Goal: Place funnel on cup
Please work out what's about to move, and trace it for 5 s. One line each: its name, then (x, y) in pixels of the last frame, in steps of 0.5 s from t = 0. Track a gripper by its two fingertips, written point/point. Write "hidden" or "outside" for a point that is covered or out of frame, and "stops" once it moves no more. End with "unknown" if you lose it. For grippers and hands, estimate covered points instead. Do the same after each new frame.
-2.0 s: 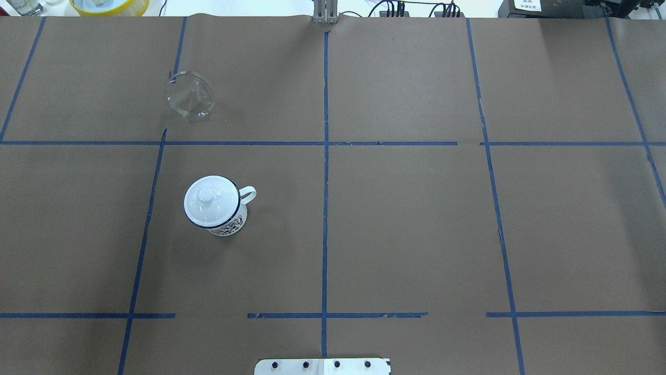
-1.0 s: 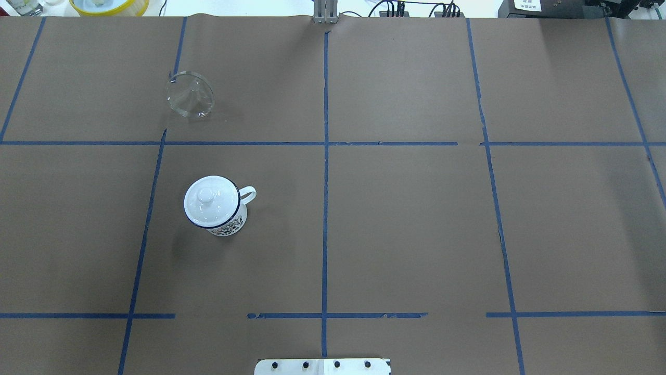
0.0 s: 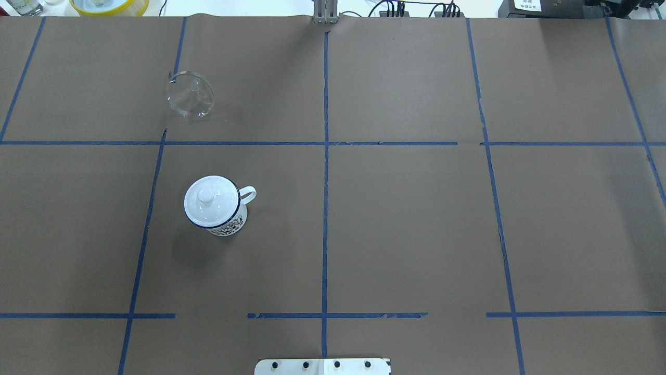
white round lid: (211, 201) (211, 201) (211, 201) (211, 201) (211, 201) (211, 201) (211, 201) (212, 201) (211, 196) (191, 190) (160, 213)
robot's left gripper: outside (53, 121)/(94, 114) (143, 157)/(188, 147) (171, 177)/(216, 168) (182, 194)/(226, 186) (186, 198)/(230, 189) (190, 198)/(228, 190) (199, 197)/(221, 192) (201, 193)/(217, 189) (166, 179)/(184, 176) (97, 209)/(117, 207)

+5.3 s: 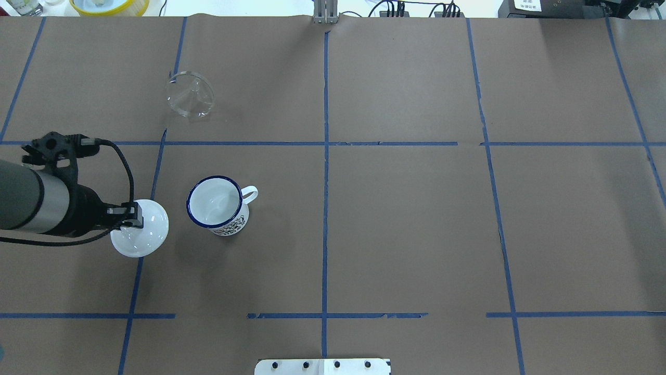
white round lid: (139, 228) (154, 249) (157, 253) (156, 255) stops
robot's left gripper: (122, 224)/(139, 222) (140, 246)/(156, 245) (145, 250)/(160, 249) (148, 254)/(163, 253) (136, 250)/(172, 246) (127, 188)/(165, 174) (165, 133)/(190, 100) (198, 110)/(210, 74) (188, 102)/(196, 69) (186, 88)/(190, 71) (189, 70)/(190, 66)

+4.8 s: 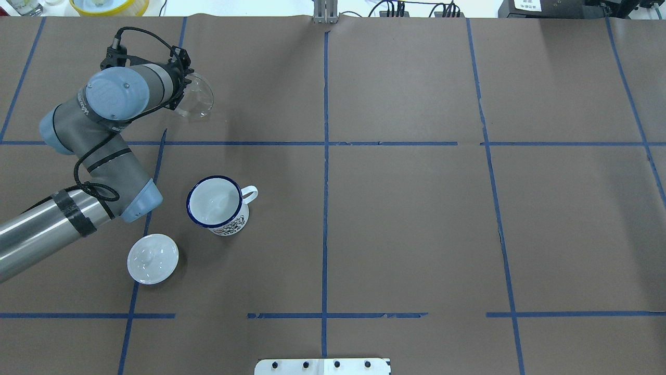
clear glass funnel: (191, 96) (188, 80) (188, 73) (183, 94) (174, 155) (183, 165) (193, 175) (211, 197) stops
robot's left gripper: (188, 81)/(190, 71) (189, 59)/(190, 58) (200, 38)/(200, 36) (193, 59)/(194, 57) (198, 134)/(199, 132) (210, 165)/(212, 164) (224, 167)/(226, 167) (233, 185)/(235, 184) (233, 188)/(235, 188) (234, 190)/(236, 190) (228, 200)/(254, 193)

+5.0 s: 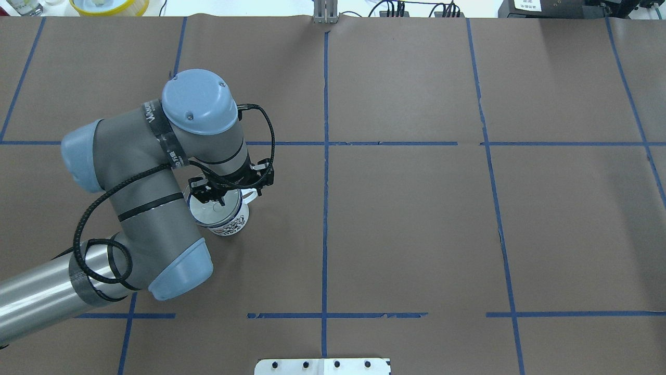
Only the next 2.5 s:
robot's left gripper: (226, 200)/(255, 193) (178, 164)/(226, 160) (43, 100)/(90, 110) outside outside outside

